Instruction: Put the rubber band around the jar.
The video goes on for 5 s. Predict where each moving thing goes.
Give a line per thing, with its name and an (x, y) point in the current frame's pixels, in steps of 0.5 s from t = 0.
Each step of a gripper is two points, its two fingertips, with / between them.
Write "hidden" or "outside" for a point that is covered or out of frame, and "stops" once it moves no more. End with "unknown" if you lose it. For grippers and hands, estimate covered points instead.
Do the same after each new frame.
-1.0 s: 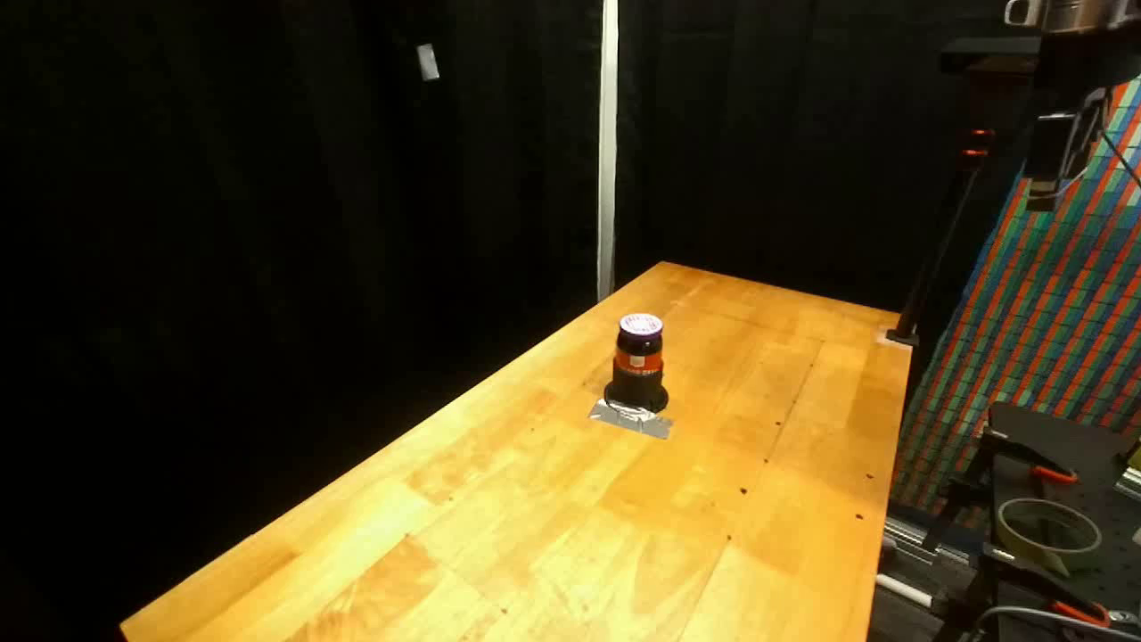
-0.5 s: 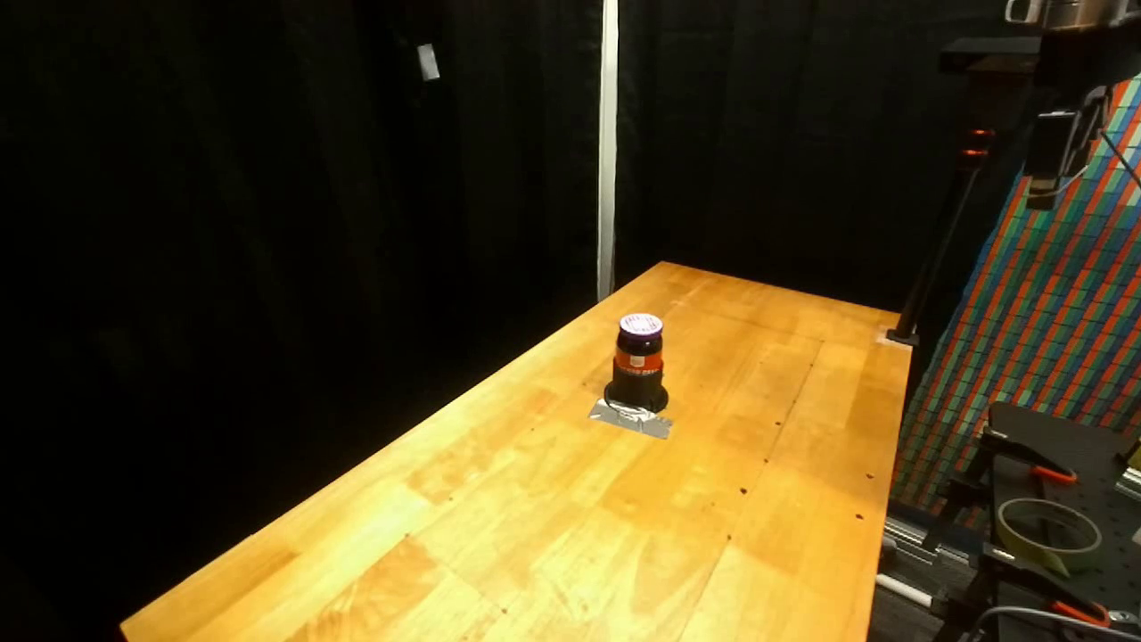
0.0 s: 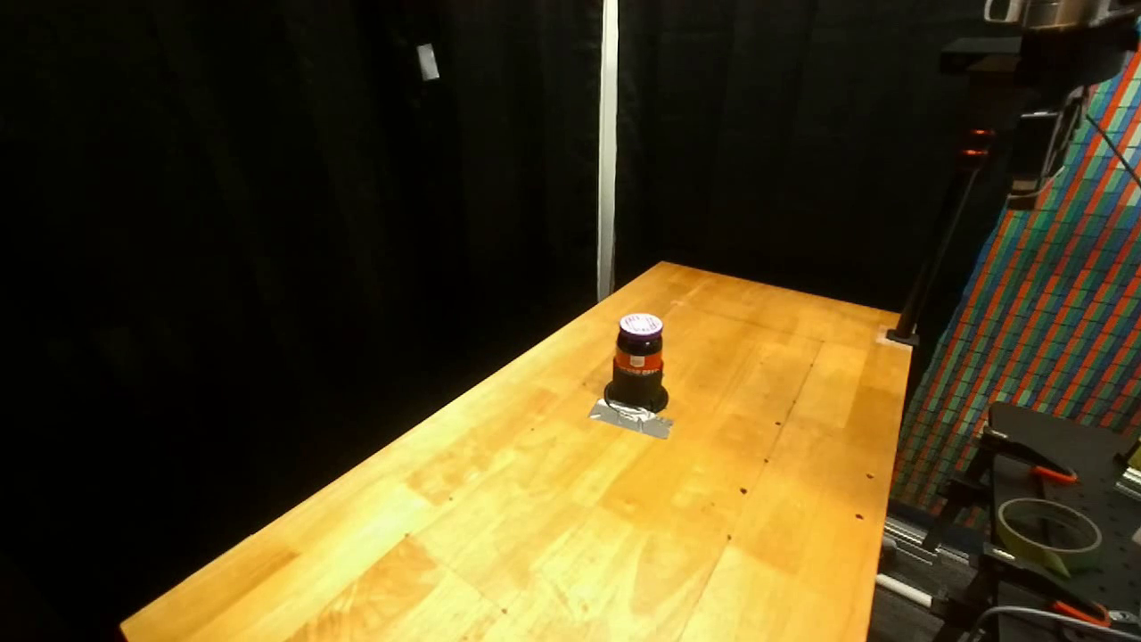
thin rubber band: (1038, 189) (885, 212) (746, 258) (681, 291) (645, 306) (628, 315) (631, 326) (644, 333) (656, 332) (662, 344) (656, 342)
gripper: (1045, 174)/(1021, 206) (890, 201)/(871, 236) (755, 246)/(722, 274) (694, 281)/(659, 306) (662, 297)/(626, 320) (643, 304)/(608, 327) (647, 316)/(612, 339) (662, 326)/(625, 349) (679, 325)/(641, 349) (692, 339)/(656, 363) (690, 348)/(674, 358)

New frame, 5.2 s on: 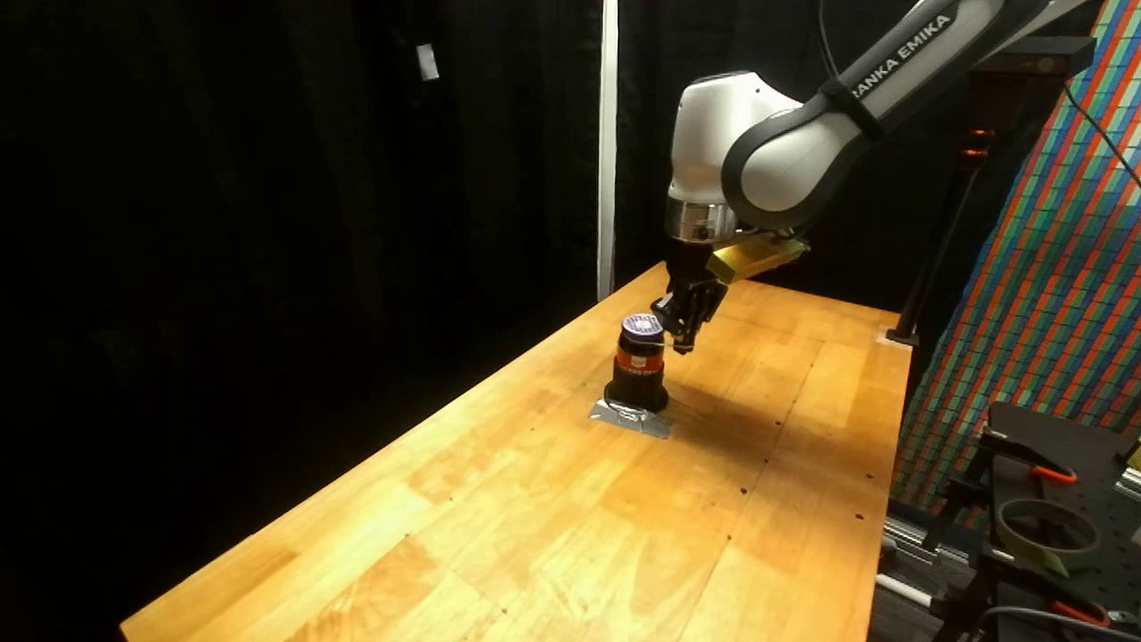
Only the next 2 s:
gripper: (687, 348)/(679, 352) (683, 348)/(676, 350) (687, 336)/(681, 337) stops

